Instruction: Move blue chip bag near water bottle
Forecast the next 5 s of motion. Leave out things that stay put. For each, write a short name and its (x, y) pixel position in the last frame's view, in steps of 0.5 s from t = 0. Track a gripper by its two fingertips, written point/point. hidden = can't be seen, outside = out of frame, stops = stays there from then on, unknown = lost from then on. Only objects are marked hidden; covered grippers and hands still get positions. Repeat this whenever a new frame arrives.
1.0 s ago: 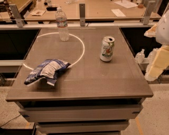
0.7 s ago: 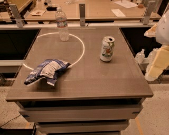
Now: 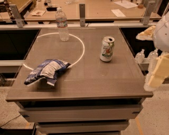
robot gripper: (137, 37)/(147, 90) (116, 42)/(134, 102) (96, 49)/(116, 109) (83, 52)/(97, 109) (72, 53)/(80, 108) (67, 53)/(74, 107) (63, 53)/(67, 106) (59, 53)/(60, 104) (56, 53)/(54, 102) (53, 55)/(51, 98) (50, 62)/(49, 88)

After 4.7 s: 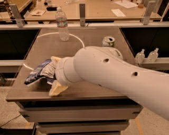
blue chip bag: (47, 72) (44, 71) (45, 68) (47, 64) (50, 60) (53, 55) (54, 52) (55, 52) (57, 50) (61, 47) (70, 41)
robot gripper: (51, 58)/(50, 95) (50, 64)/(49, 85) (52, 64)/(51, 78) (55, 60)/(54, 71) (58, 56)/(58, 65) (61, 49)/(60, 57) (62, 46)/(60, 54) (62, 46)/(61, 54) (64, 45)/(63, 52) (67, 41)/(67, 48) (74, 35)/(74, 41)

